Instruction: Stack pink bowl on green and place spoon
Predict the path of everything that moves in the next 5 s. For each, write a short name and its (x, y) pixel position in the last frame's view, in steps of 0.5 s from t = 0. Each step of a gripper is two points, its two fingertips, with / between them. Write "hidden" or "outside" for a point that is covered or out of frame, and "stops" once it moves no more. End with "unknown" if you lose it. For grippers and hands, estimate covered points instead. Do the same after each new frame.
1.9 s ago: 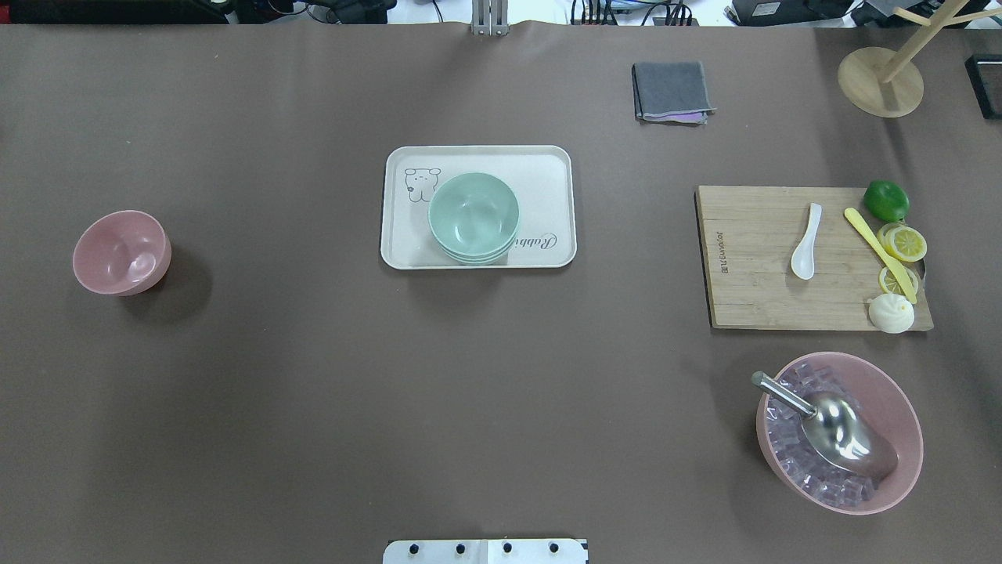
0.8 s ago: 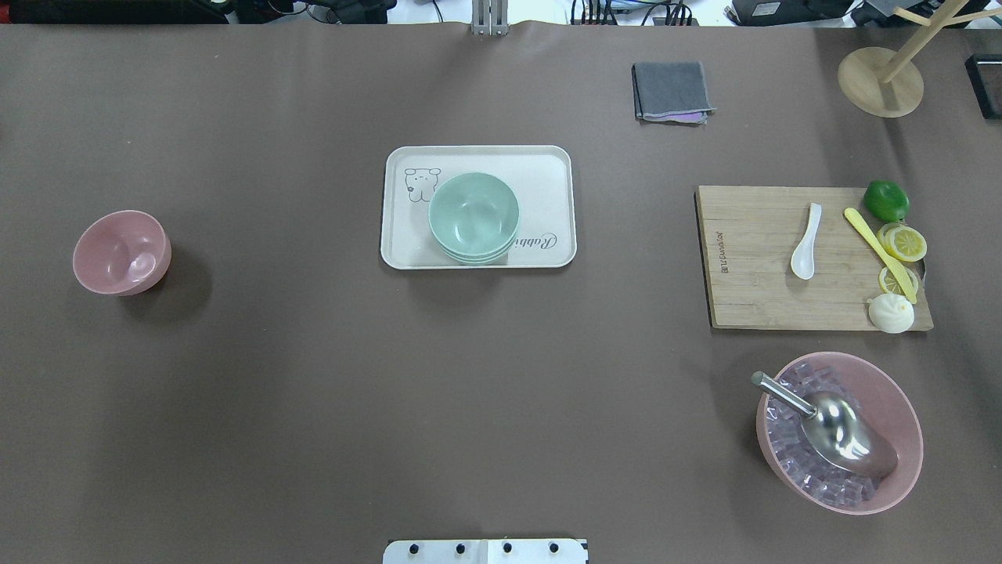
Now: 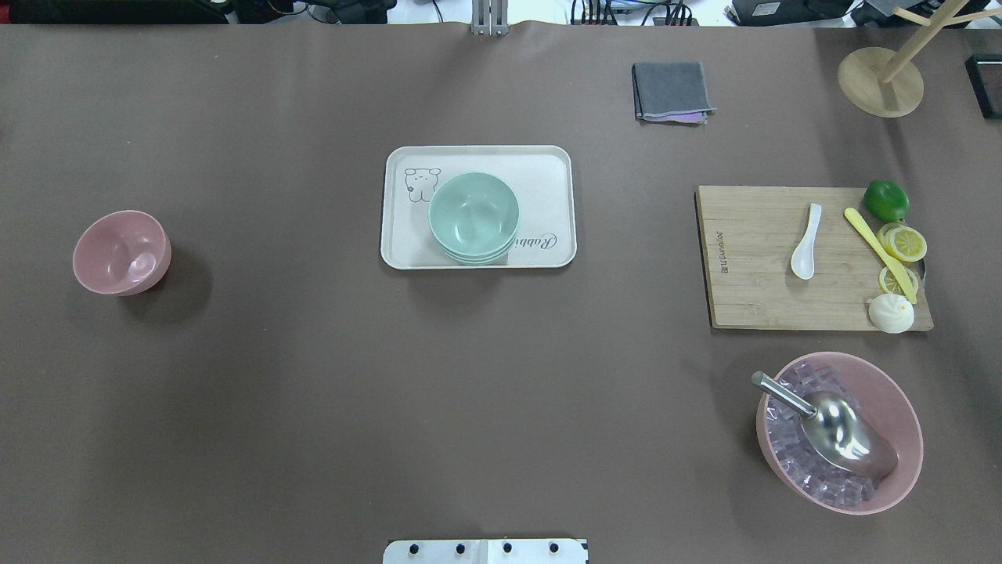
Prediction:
small pink bowl: (122, 252) (122, 252) (122, 252) (122, 252) (122, 252) (122, 252) (127, 249) (144, 239) (161, 228) (231, 201) (350, 159)
robot's left gripper: outside outside outside outside outside/(10, 206) (25, 232)/(70, 236) (53, 241)/(91, 244) (69, 248)/(91, 250) (91, 244)/(93, 244) (184, 181)/(186, 180) (319, 150)/(321, 150)
robot's right gripper: outside outside outside (973, 181)/outside (926, 193)/(983, 189) (900, 199)/(957, 195) (897, 202)/(953, 199) (896, 203)/(953, 199) (891, 199)/(947, 196) (836, 204)/(891, 204) (804, 224)/(857, 225)

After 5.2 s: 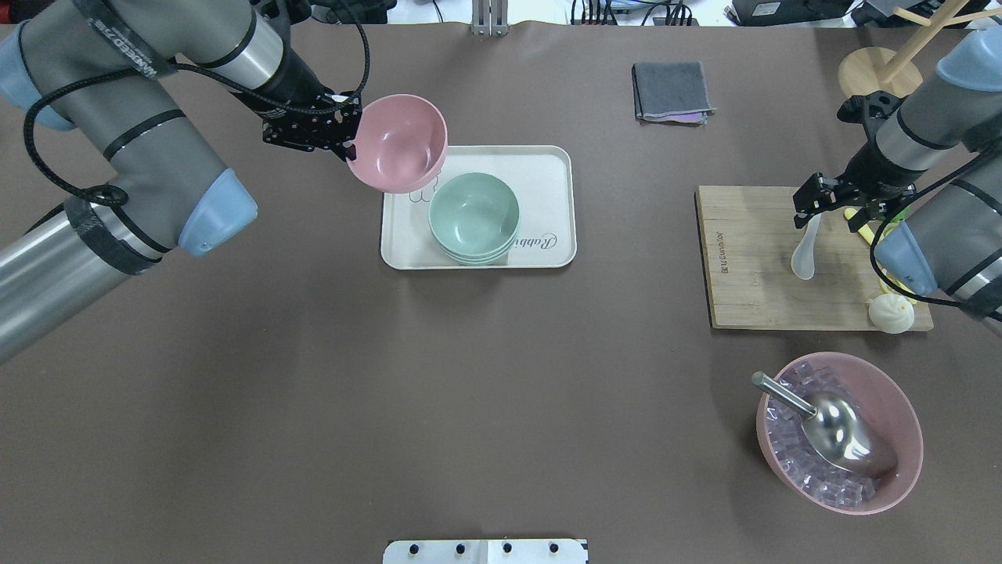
small pink bowl: (396, 143) (424, 143) (438, 148) (457, 173) (473, 197) (473, 208) stops
white ceramic spoon: (806, 244) (807, 245) (808, 246) (803, 246) (794, 240) (738, 197) (631, 158) (512, 178) (486, 198) stops
robot's left gripper: (349, 154)/(351, 154) (375, 153)/(377, 153) (387, 158)/(389, 157) (403, 175)/(405, 174) (425, 200)/(428, 199) (392, 181)/(431, 175) (222, 167)/(280, 165) (120, 158)/(176, 156) (92, 149)/(148, 146) (81, 152)/(137, 149) outside/(5, 157)
robot's right gripper: (797, 224)/(847, 227) (797, 230)/(840, 237) (799, 238)/(829, 243) (803, 241)/(814, 243) (785, 228)/(796, 230) (740, 181)/(750, 185) (629, 143)/(639, 150) (514, 164)/(523, 172) (477, 175)/(486, 184) (527, 145)/(568, 179) (771, 126)/(825, 147)

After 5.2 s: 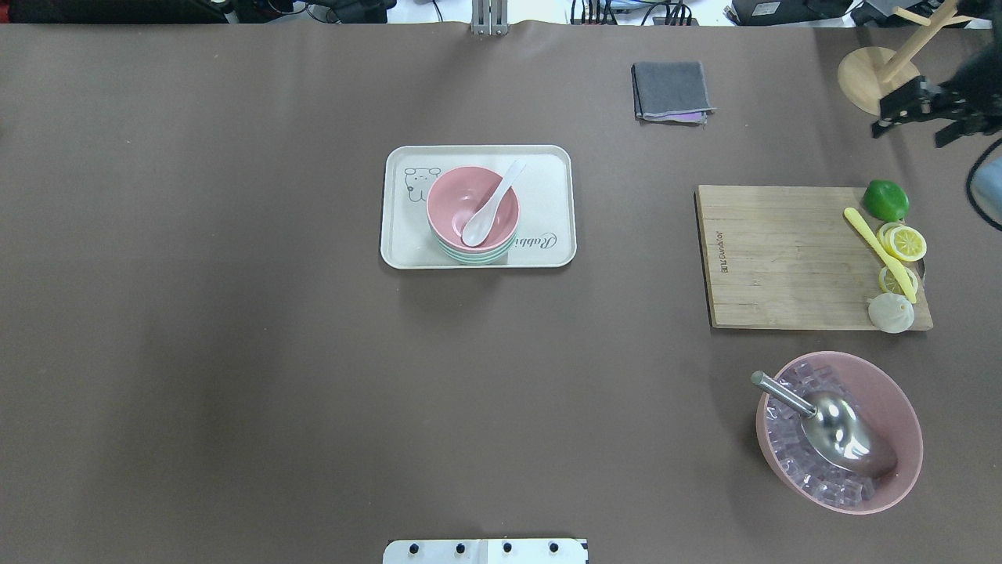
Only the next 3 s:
robot's right gripper: (864, 133)/(923, 142) (1000, 145)/outside outside stops

